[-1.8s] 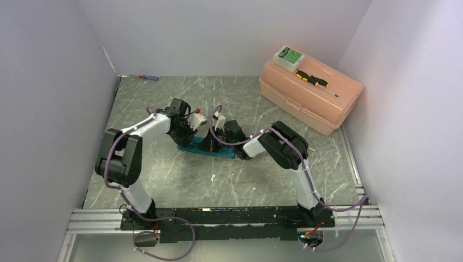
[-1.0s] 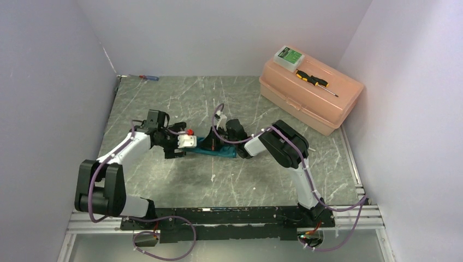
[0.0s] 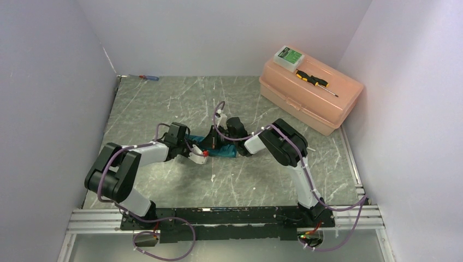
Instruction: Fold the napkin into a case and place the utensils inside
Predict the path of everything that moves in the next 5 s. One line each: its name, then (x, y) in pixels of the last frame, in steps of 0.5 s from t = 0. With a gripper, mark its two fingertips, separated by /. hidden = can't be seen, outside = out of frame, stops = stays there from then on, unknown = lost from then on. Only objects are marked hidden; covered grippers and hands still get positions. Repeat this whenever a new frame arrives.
teal cloth napkin: (207, 147) (206, 150) (206, 154) (205, 155) (207, 152) (210, 165) (210, 168) (208, 166) (207, 166) stops
left gripper: (190, 153)/(192, 146) (186, 156)/(188, 151) (182, 159)/(183, 156) (180, 160)/(182, 158) (180, 154)/(182, 152) (183, 168)/(185, 166) (183, 173)/(186, 172) (183, 174)/(185, 172) (182, 172)/(185, 171) (182, 168)/(184, 166) (179, 153)/(183, 151)
right gripper: (200, 145)/(201, 148) (213, 157)/(213, 150) (227, 168)/(225, 152) (223, 170)/(222, 157) (220, 158)/(221, 153) (220, 168)/(222, 167) (224, 162)/(226, 162) (228, 148)/(231, 149) (207, 154)/(210, 156) (201, 162)/(204, 164) (207, 157)/(210, 158)

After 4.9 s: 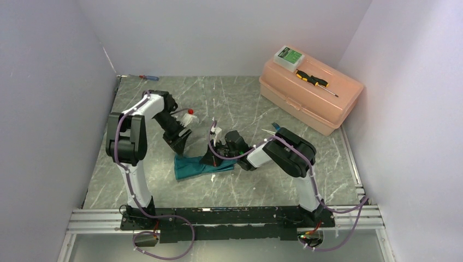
left gripper: (179, 156)/(183, 153) (178, 146)/(184, 145) (177, 135)/(184, 137) (168, 117)/(178, 117) (163, 111)/(174, 111) (162, 112)/(172, 111) (162, 109)/(172, 107) (162, 107)/(172, 105) (163, 107)/(173, 106) stops
right gripper: (200, 162)/(203, 164) (227, 142)/(234, 143) (253, 122)/(265, 123) (265, 128)/(278, 130) (254, 147)/(265, 139) (252, 140)/(260, 135) (253, 143)/(259, 139) (253, 144)/(259, 138) (252, 142)/(260, 131) (255, 143)/(264, 132) (258, 134)/(263, 128)

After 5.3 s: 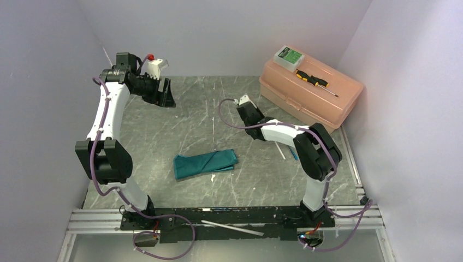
white chopstick: (273, 138) (255, 124) (232, 125) (221, 127) (215, 132) (210, 136) (208, 147) (206, 148) (206, 146) (232, 147) (239, 158)
left gripper: (165, 107)/(176, 106) (189, 118)/(200, 118) (213, 132)/(225, 135) (215, 137)/(223, 139) (211, 140)/(214, 140) (201, 144)/(204, 143) (198, 152)/(201, 150) (198, 151)/(200, 149) (199, 154)/(201, 150) (178, 157)/(187, 152) (173, 159)/(180, 157)
right gripper: (259, 129)/(263, 126) (250, 107)/(253, 106) (239, 98)/(241, 101) (231, 101)/(234, 107) (230, 109)/(239, 119) (233, 120)/(248, 125) (227, 129)/(241, 128) (226, 147)/(234, 144) (227, 147)/(231, 146) (247, 154)/(250, 152) (251, 162)/(253, 160)

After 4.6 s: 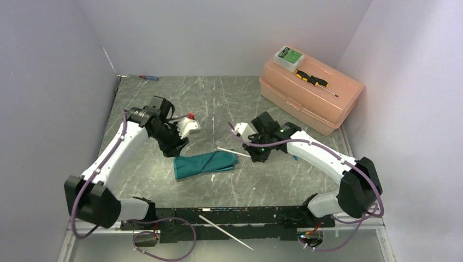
white chopstick: (242, 154) (238, 159) (234, 163) (234, 161) (232, 161) (230, 161) (228, 161) (225, 162) (218, 163) stops
left gripper: (171, 157)/(180, 155) (174, 159)/(180, 158) (176, 161)/(180, 161) (172, 164)/(175, 163) stops
right gripper: (254, 161)/(257, 159) (249, 163)/(251, 160) (245, 164)/(246, 161) (243, 163)/(244, 160) (241, 163)/(241, 160) (238, 162)/(239, 159) (235, 162)/(236, 159) (232, 163)/(233, 159) (227, 163)/(229, 159) (229, 159)/(234, 154) (252, 147)/(261, 140)

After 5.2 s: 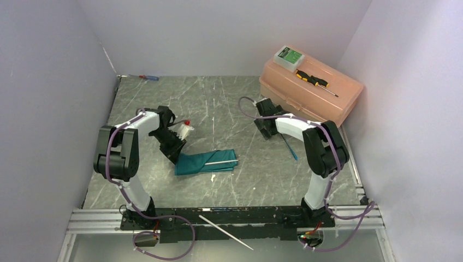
blue fork: (285, 141) (286, 141) (282, 141) (243, 107) (219, 102) (204, 101) (201, 108) (202, 119) (203, 125) (203, 128) (205, 128)
left gripper: (174, 164)/(177, 163) (164, 149)/(168, 150) (160, 133)/(165, 133) (187, 129)/(196, 130) (193, 130)/(203, 131) (193, 129)/(200, 130) (191, 133)/(194, 133) (188, 142)/(192, 141) (188, 148)/(190, 146) (188, 150)/(191, 149) (187, 151)/(191, 150)
right gripper: (266, 139)/(278, 132) (275, 132)/(279, 131) (277, 131)/(280, 130) (243, 92)/(245, 94) (221, 86)/(223, 88) (206, 84)/(210, 89) (209, 90)/(218, 97) (223, 99)/(238, 108) (226, 106)/(240, 113) (219, 110)/(229, 112) (221, 113)/(227, 114)

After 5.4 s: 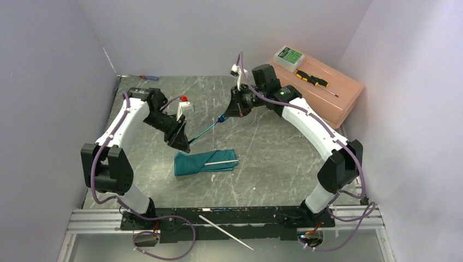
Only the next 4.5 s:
blue fork: (208, 129) (235, 149) (234, 148) (233, 148) (228, 152) (223, 155) (216, 156) (210, 158) (206, 159) (203, 161)
left gripper: (186, 152)/(190, 151) (173, 159)/(178, 157) (173, 164)/(176, 162) (173, 169)/(176, 167) stops
right gripper: (224, 115)/(226, 117) (252, 138)/(255, 140) (252, 139)/(255, 140) (252, 140)/(254, 141) (247, 145)/(249, 146) (241, 147)/(243, 149) (234, 148)/(236, 150) (228, 152)/(230, 153) (224, 153)/(226, 155) (220, 155)/(222, 157)

